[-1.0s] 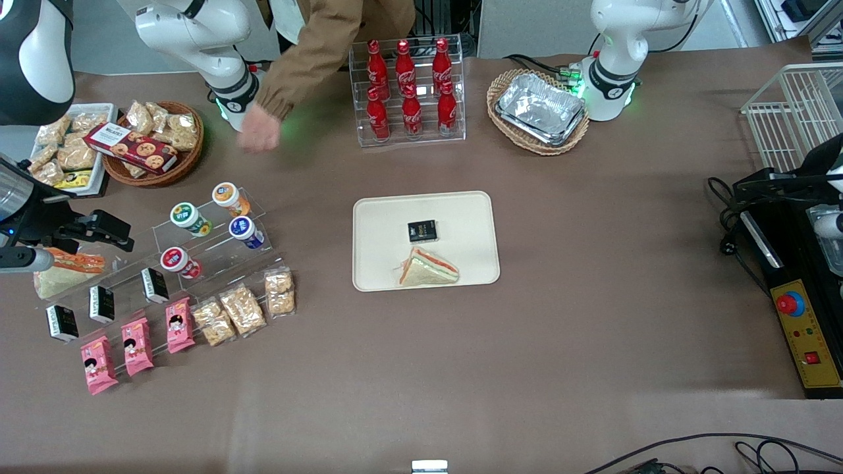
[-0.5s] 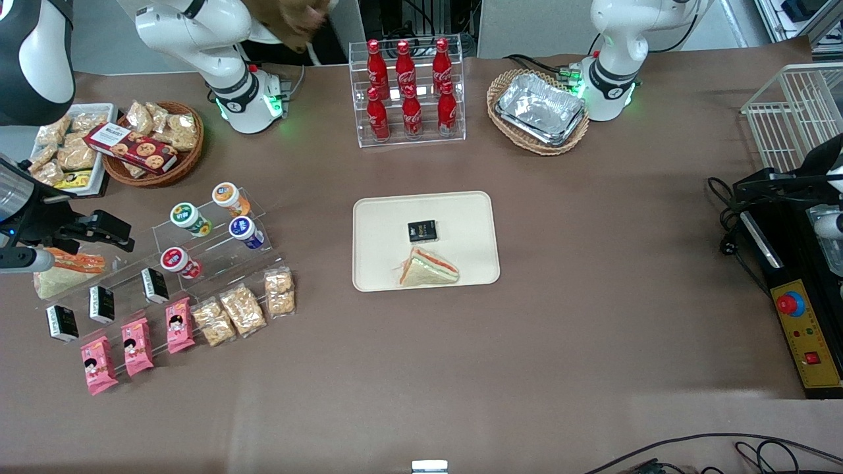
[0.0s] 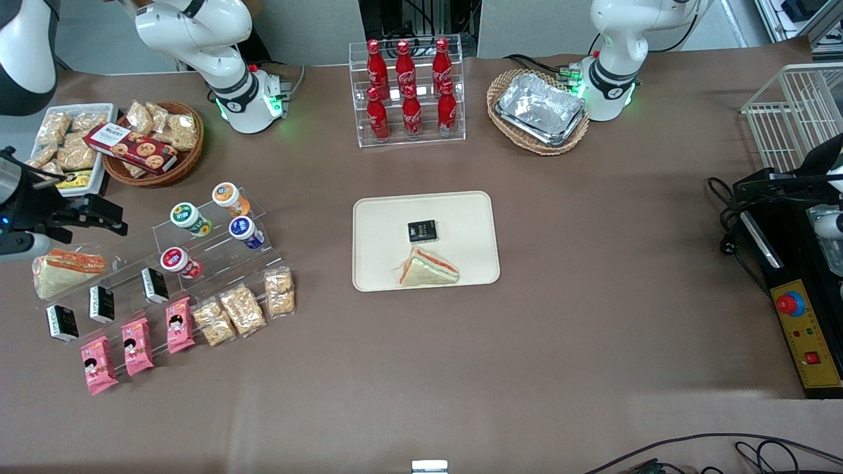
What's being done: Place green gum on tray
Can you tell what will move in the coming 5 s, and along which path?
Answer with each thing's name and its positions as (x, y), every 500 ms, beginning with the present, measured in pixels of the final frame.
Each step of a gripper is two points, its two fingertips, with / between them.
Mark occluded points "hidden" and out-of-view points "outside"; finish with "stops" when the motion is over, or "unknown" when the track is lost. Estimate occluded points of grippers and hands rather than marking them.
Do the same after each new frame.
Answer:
green-lidded gum bottle: (191, 220) (191, 220) (191, 220) (191, 220) (191, 220) (191, 220) (191, 220) (187, 218) (168, 208) (150, 197) (185, 196)
gripper: (75, 238)/(125, 231) (86, 208)/(134, 200) (120, 208)/(163, 200) (148, 220)/(187, 213) (163, 223)/(201, 216) (168, 218)/(204, 212) (177, 217)/(200, 214) (172, 220)/(195, 216) (139, 211)/(165, 206) (107, 190)/(137, 185) (173, 181)/(202, 178)

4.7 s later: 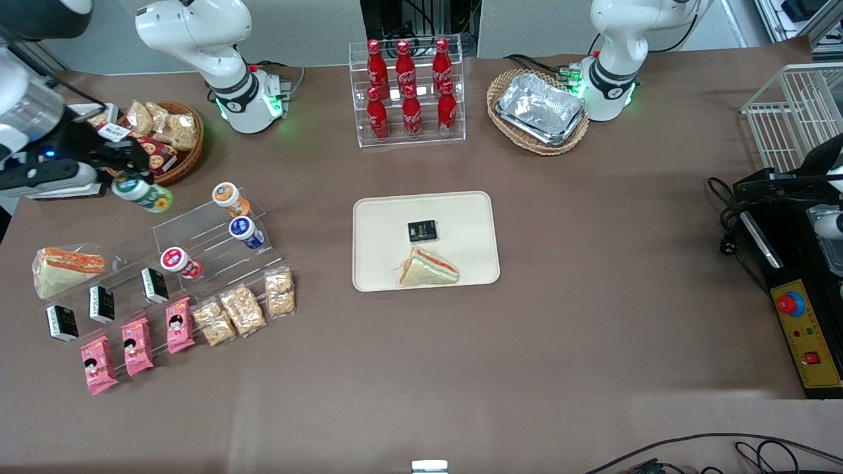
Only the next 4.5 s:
green-lidded gum bottle: (142, 194) (211, 197) (280, 201) (349, 204) (364, 215) stops
gripper: (121, 187)/(151, 181) (211, 177)/(239, 177) (292, 179)/(318, 184) (339, 192)/(361, 198) (357, 208)/(376, 214) (359, 211)/(381, 218) (355, 209)/(385, 219) (343, 216)/(375, 227) (324, 207)/(363, 218) (250, 212)/(299, 215)

